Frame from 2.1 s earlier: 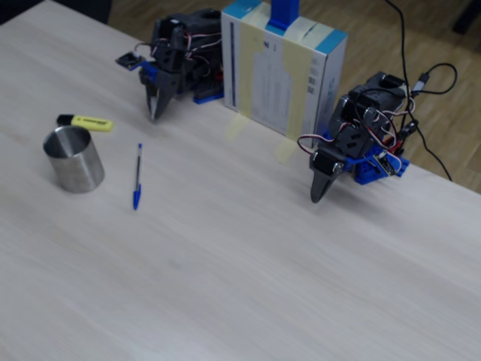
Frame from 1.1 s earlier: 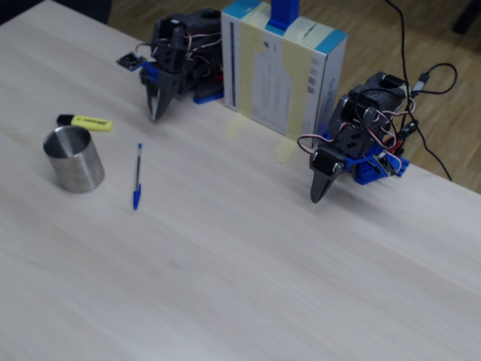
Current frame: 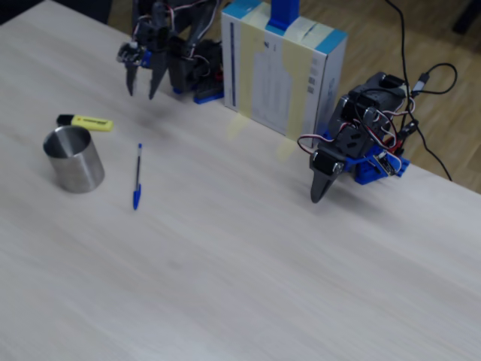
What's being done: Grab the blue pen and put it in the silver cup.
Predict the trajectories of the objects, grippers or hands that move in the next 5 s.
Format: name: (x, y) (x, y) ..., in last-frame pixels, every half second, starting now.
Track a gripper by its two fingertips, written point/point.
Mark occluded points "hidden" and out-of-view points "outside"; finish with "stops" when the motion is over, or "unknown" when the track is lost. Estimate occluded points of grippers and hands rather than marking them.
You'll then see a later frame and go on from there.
gripper: (144, 103)/(134, 103) (136, 109)/(126, 111) (126, 122)/(116, 126) (119, 139)/(110, 144) (126, 154)/(117, 160) (134, 168)/(126, 174) (138, 180)/(130, 185) (141, 183)/(132, 188) (146, 186)/(137, 191) stops

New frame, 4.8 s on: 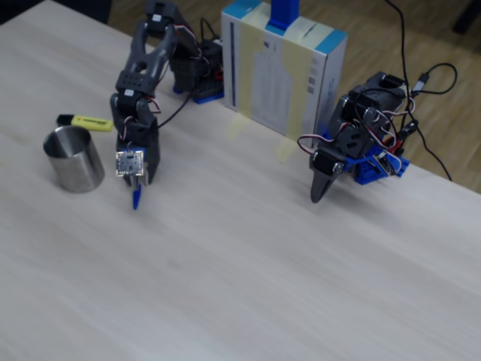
blue ballpoint pen: (138, 177) (145, 176) (147, 174) (147, 165) (147, 155) (142, 149) (130, 121) (108, 92) (86, 69) (65, 54) (55, 64)
gripper: (148, 187)/(139, 192) (148, 186)/(146, 187) (149, 184)/(147, 185) (149, 173)/(148, 174) (147, 163)/(145, 163) (140, 155)/(138, 155) (128, 124)/(125, 123) (104, 95)/(102, 93) (79, 56)/(77, 54) (57, 45)/(55, 43) (48, 60)/(46, 58)

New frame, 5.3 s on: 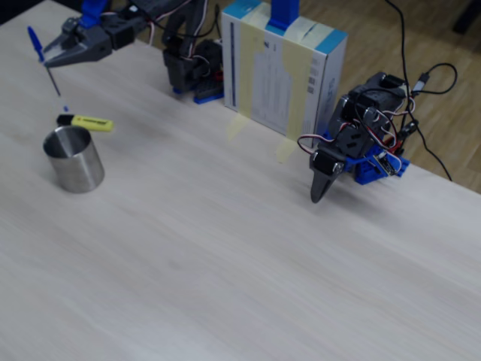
blue ballpoint pen: (48, 69) (50, 92) (44, 110) (37, 117) (40, 123) (46, 130) (55, 138) (63, 143) (63, 149) (62, 156) (62, 156)
gripper: (39, 63)/(38, 60) (39, 85)/(37, 83) (33, 110)/(31, 108) (26, 117)/(24, 115) (23, 119)/(22, 117) (35, 130)/(33, 128) (46, 137)/(44, 135) (53, 142)/(51, 140) (54, 138)/(47, 132) (43, 111)/(36, 103) (46, 81)/(44, 77)

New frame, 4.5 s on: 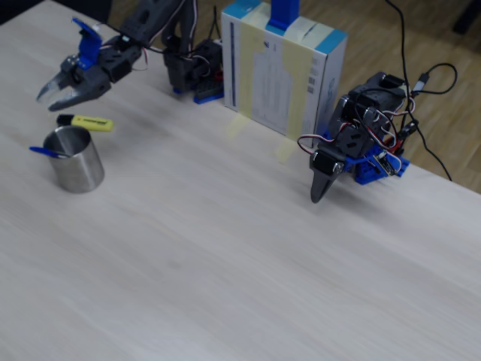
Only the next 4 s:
gripper: (43, 111)/(36, 103) (46, 81)/(44, 77) (67, 71)/(67, 70) (81, 79)/(81, 79) (101, 108)/(101, 107) (126, 116)/(125, 116) (148, 121)/(148, 121) (154, 121)/(153, 121) (153, 121)/(153, 120)

